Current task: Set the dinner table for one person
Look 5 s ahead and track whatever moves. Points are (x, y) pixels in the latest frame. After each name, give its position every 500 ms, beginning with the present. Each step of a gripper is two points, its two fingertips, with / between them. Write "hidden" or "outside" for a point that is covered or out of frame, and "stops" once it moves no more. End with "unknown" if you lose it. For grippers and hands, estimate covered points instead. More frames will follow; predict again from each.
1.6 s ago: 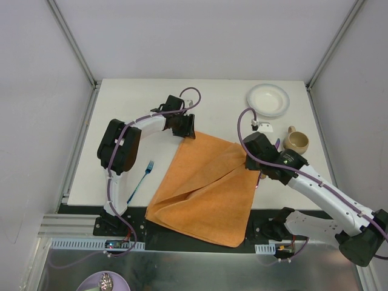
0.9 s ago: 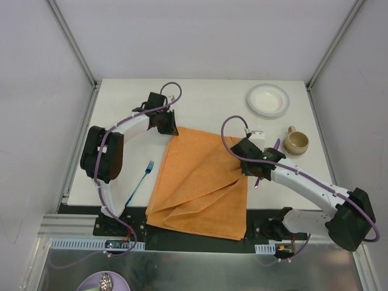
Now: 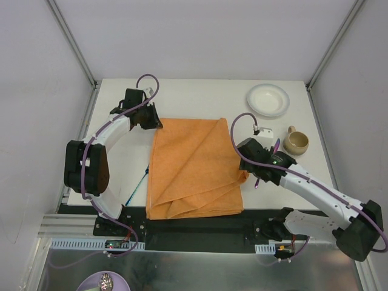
orange cloth placemat: (193, 170) (193, 170) (193, 170) (193, 170) (193, 170) (193, 170) (193, 169) (195, 167) (199, 157) (202, 145) (203, 138)
robot's left gripper: (162, 126)/(162, 125) (162, 126)/(163, 126) (163, 126)/(163, 126) (163, 126)/(163, 126) (163, 126)/(163, 126) (163, 126)/(163, 126) (163, 126)/(163, 126) (150, 118)/(151, 117) (142, 107)/(143, 106) (125, 89)/(126, 89) (107, 91)/(107, 91)
robot's right gripper: (246, 163)/(259, 165) (247, 174)/(260, 177) (241, 171)/(254, 174) (237, 171)/(250, 173) (239, 172)/(246, 173) (242, 172)/(243, 173) (244, 172)/(244, 172) (261, 149)/(261, 149) (283, 132)/(283, 132) (299, 123)/(299, 123) (320, 117)/(320, 117)

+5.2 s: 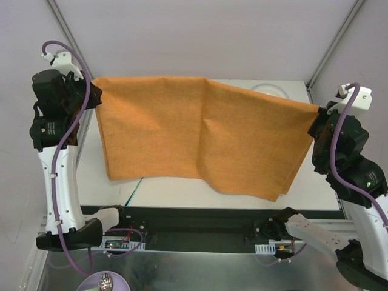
orange cloth placemat: (204, 135) (202, 133) (200, 137) (193, 138) (194, 129) (192, 149) (189, 152) stops
robot's left gripper: (98, 89)/(99, 89) (80, 92)/(81, 92) (68, 100)/(69, 99) (77, 96)/(78, 96) (60, 109)/(61, 108) (64, 91)/(65, 91) (108, 117)/(109, 117) (108, 107)/(109, 106) (98, 106)/(118, 99) (134, 112)/(134, 112) (144, 129)/(144, 129)
robot's right gripper: (326, 112)/(326, 112) (337, 107)/(337, 107) (351, 106)/(351, 106) (321, 96)/(321, 96) (346, 108)/(346, 108) (328, 96)/(328, 96) (274, 110)/(274, 110) (272, 106)/(273, 107) (268, 104)/(284, 108) (245, 125)/(245, 125) (223, 147)/(223, 147)

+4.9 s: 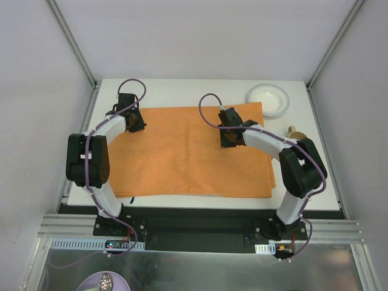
robot's left gripper: (143, 128)/(144, 128) (150, 129)/(151, 129) (154, 127)/(154, 127) (155, 124)/(155, 124) (148, 105)/(153, 103) (145, 114)/(151, 112) (144, 117)/(149, 115) (140, 119)/(146, 117) (139, 122)/(145, 120) (137, 126)/(142, 124) (138, 127)/(143, 125)
robot's right gripper: (224, 146)/(224, 146) (220, 148)/(220, 148) (234, 144)/(234, 144) (241, 139)/(241, 139) (271, 108)/(278, 111) (281, 110)/(286, 121) (281, 111)/(285, 122) (280, 110)/(284, 121) (278, 110)/(280, 116) (277, 109)/(277, 109) (277, 106)/(277, 106)

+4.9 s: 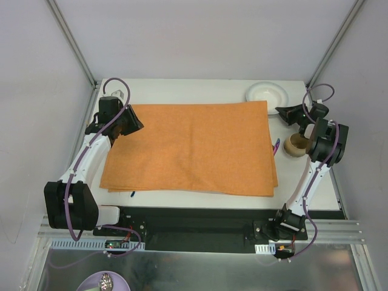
white plate: (267, 98) (268, 93) (264, 84) (250, 85) (229, 104) (209, 123) (196, 134) (183, 139) (181, 142) (183, 139) (186, 136)
robot's right gripper: (276, 108)/(276, 108) (278, 102)/(278, 102) (275, 92)/(275, 92) (265, 91)/(265, 91) (239, 112)/(239, 112) (223, 129)/(223, 129) (211, 138)/(211, 138) (200, 141)/(200, 141) (197, 144)/(198, 144) (200, 141)/(200, 141) (200, 137)/(202, 138)

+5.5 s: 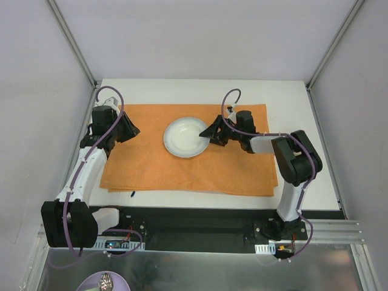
robot's right gripper: (200, 135)/(206, 140) (219, 131)/(228, 135) (227, 141)/(227, 141) (230, 139)/(230, 139) (236, 138)/(236, 138) (241, 137)/(245, 137) (265, 120)/(277, 125) (262, 122)/(274, 128) (259, 122)/(267, 128) (262, 125)/(262, 125) (265, 123)/(265, 123)

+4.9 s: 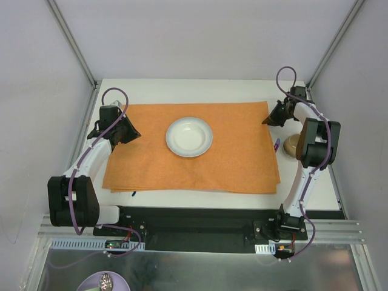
tan mug: (296, 145) (296, 145) (296, 145) (296, 145) (296, 145) (296, 145) (295, 147) (294, 150) (297, 151) (296, 137) (282, 120)
robot's right gripper: (264, 123)/(264, 123) (270, 122)/(270, 123) (268, 114)/(276, 122) (260, 109)/(272, 115) (278, 121)/(291, 128) (285, 131)/(299, 138) (282, 141)/(295, 147) (285, 143)/(285, 143) (290, 144)/(290, 144) (293, 129)/(293, 129) (272, 113)/(272, 113)

